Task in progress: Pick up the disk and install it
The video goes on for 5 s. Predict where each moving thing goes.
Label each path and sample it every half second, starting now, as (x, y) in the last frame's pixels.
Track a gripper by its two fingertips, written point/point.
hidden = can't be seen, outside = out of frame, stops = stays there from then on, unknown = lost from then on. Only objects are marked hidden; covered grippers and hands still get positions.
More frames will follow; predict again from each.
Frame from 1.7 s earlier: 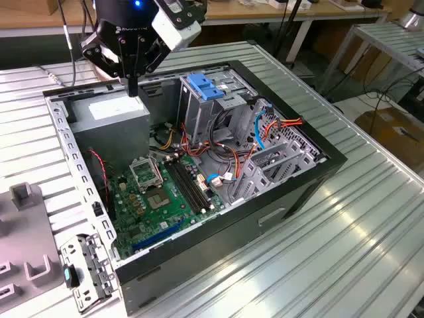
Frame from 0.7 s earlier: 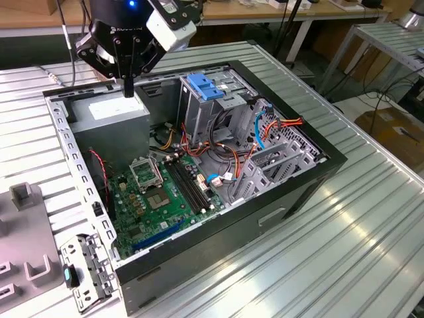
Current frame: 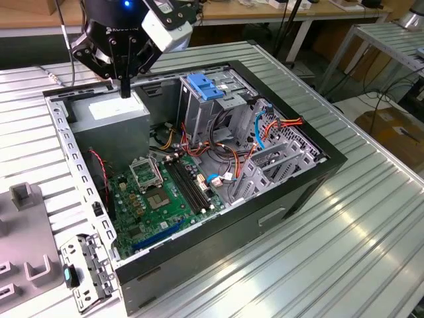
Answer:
gripper: (127, 97)/(126, 97) (124, 97)/(124, 97) (122, 98)/(122, 98) (120, 98)/(119, 98) (116, 99)/(116, 99) (114, 99)/(114, 99) (112, 100)/(112, 100) (110, 100)/(110, 100) (108, 101)/(108, 101) (104, 102)/(104, 102) (101, 102)/(101, 102)

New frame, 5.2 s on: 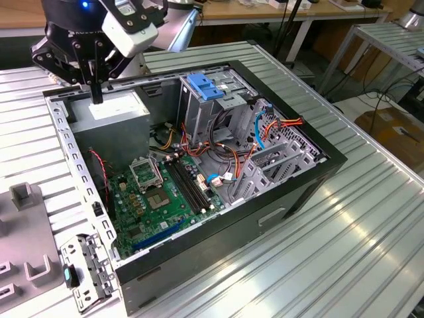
gripper: (100, 102)/(100, 103) (96, 103)/(96, 103) (93, 104)/(92, 104) (89, 105)/(89, 105) (86, 106)/(85, 106) (82, 107)/(81, 107) (78, 108)/(77, 108) (75, 108)/(74, 108) (71, 109)/(71, 109) (68, 110)/(67, 110) (65, 111)/(64, 111)

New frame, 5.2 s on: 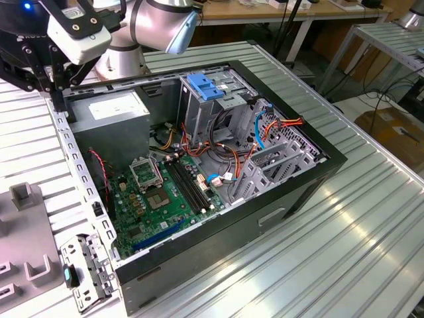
gripper: (64, 111)/(63, 111) (61, 112)/(60, 112) (60, 112)/(59, 112) (59, 112)/(59, 112) (55, 113)/(55, 113) (51, 114)/(50, 114) (45, 115)/(45, 115) (41, 116)/(41, 116) (38, 117)/(37, 117) (32, 118)/(31, 118) (27, 119)/(26, 119)

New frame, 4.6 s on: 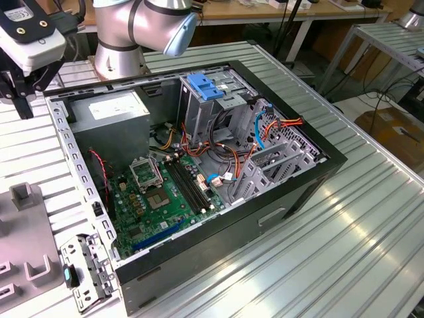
gripper: (31, 118)/(31, 118) (26, 119)/(25, 119) (26, 119)/(25, 119) (24, 120)/(24, 120) (20, 121)/(19, 121) (15, 122)/(14, 122) (10, 123)/(9, 123) (5, 124)/(5, 124) (0, 125)/outside outside outside

